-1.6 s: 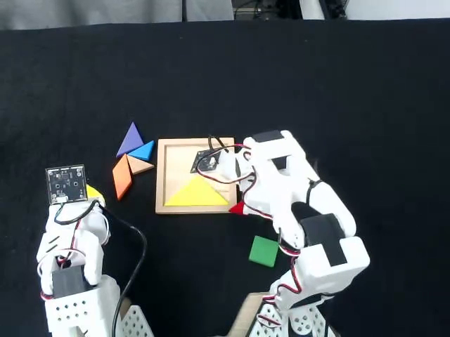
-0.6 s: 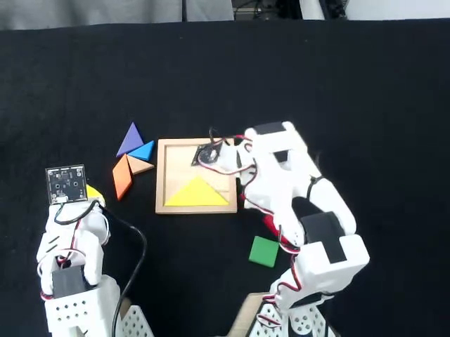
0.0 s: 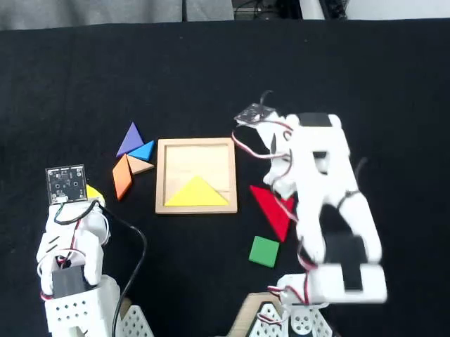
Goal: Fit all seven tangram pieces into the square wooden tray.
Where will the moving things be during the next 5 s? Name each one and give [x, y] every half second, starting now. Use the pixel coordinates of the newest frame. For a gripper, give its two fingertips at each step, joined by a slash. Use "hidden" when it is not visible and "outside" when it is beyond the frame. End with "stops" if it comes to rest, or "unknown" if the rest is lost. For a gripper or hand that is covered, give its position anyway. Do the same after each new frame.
right gripper: [280, 180]/[287, 176] [275, 192]/[286, 186] [269, 204]/[286, 196] [265, 209]/[286, 198] [262, 209]/[287, 197] [262, 209]/[289, 197] [262, 208]/[291, 197] stops

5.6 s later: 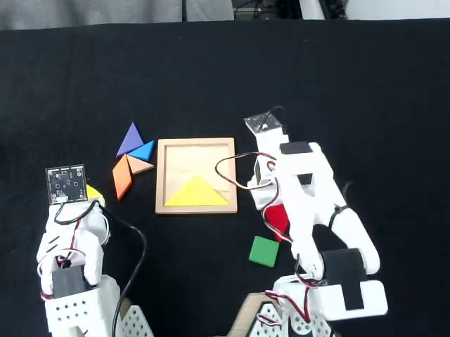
red large triangle: [277, 210] [277, 210] [277, 210] [274, 204] [248, 174] [206, 155] [179, 167] [177, 180] [176, 182] [175, 181] [173, 180]
left gripper: [79, 191]/[87, 187] [79, 191]/[87, 187] [79, 191]/[87, 187] [79, 191]/[87, 187] [79, 191]/[87, 187] [65, 195]/[73, 191] [56, 197]/[64, 194] stops
right gripper: [266, 206]/[294, 197] [266, 207]/[293, 197] [266, 208]/[293, 198] [264, 202]/[290, 192] [238, 172]/[265, 162] [195, 152]/[222, 148] [168, 163]/[196, 163] [164, 174]/[193, 176] [157, 162]/[187, 161] [164, 177]/[192, 169] [170, 191]/[196, 179]

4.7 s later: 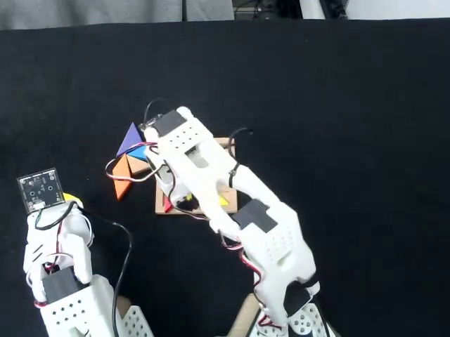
red large triangle: [174, 180] [172, 180] [172, 179] [170, 177] [167, 173] [170, 174] [175, 175] [174, 176] [173, 178] stops
right gripper: [171, 192]/[198, 180] [169, 191]/[195, 179] [167, 183]/[194, 171] [166, 179]/[193, 168] [161, 170]/[188, 158] [155, 162]/[181, 149] [153, 159]/[179, 146] [163, 153]/[189, 140] [173, 159]/[199, 147] [187, 168]/[212, 156] [228, 127]/[255, 119]

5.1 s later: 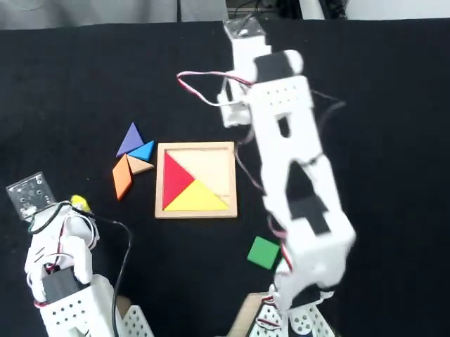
orange parallelogram: [122, 177] [122, 177] [122, 177] [122, 177] [122, 177] [122, 177] [122, 177] [122, 178] [113, 181] [108, 183] hidden
tan small triangle: [139, 165] [139, 165] [139, 165] [139, 165] hidden [139, 163] [138, 165] [137, 169] [128, 181] [122, 189] [122, 189]
left gripper: [56, 204]/[73, 197] [77, 199]/[94, 197] [101, 188]/[117, 191] [131, 150]/[150, 164] [134, 150]/[149, 170] [135, 144]/[152, 158] [135, 143]/[151, 156] [134, 145]/[149, 159] [129, 147]/[140, 171] [132, 147]/[139, 174] [136, 146]/[144, 171]
right gripper: [238, 117]/[264, 110] [265, 171]/[290, 159] [269, 197]/[294, 189] [269, 207]/[293, 199] [269, 207]/[293, 199] [266, 207]/[291, 198] stops

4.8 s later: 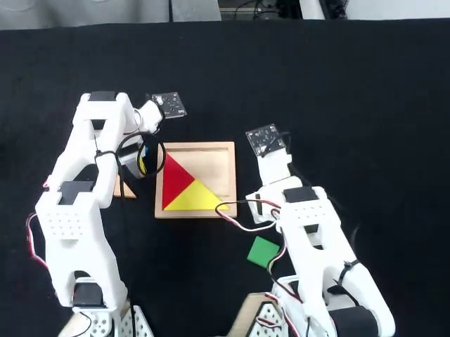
blue small triangle: [139, 153] [139, 152] hidden hidden hidden hidden [186, 161] [185, 160] [177, 154] stops
left gripper: [135, 147]/[144, 172] [136, 145]/[144, 169] [148, 145]/[155, 166] [160, 144]/[166, 163] [170, 146]/[176, 163] [179, 150]/[186, 167] [188, 153]/[196, 170] [186, 151]/[195, 166] [177, 143]/[185, 157] [166, 133]/[176, 146] [124, 151]/[136, 158]
right gripper: [265, 209]/[290, 201] [265, 209]/[290, 201] [269, 208]/[293, 201] [272, 207]/[297, 200] [274, 207]/[299, 200] [275, 207]/[300, 200] [276, 207]/[300, 200] [276, 207]/[300, 200] [276, 207]/[300, 200] [276, 208]/[300, 200] [277, 211]/[301, 201]

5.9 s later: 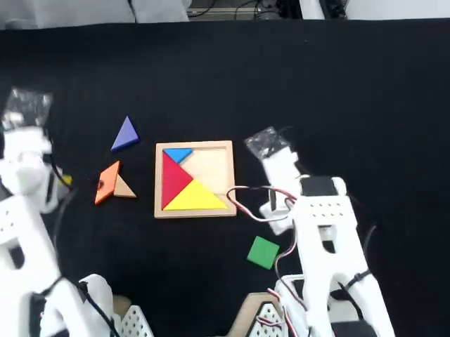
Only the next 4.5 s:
green square: [264, 253] [264, 253] hidden hidden hidden hidden [255, 232] [231, 205] [207, 178] [193, 161]
left gripper: [48, 184]/[65, 180] [68, 223]/[86, 219] stops
right gripper: [278, 216]/[301, 203] [260, 253]/[276, 228] [257, 261]/[271, 234] [256, 265]/[268, 238] [258, 265]/[269, 240] [255, 258]/[267, 235] [249, 243]/[260, 220] [224, 215]/[238, 194] [199, 187]/[215, 168] [184, 171]/[202, 152]

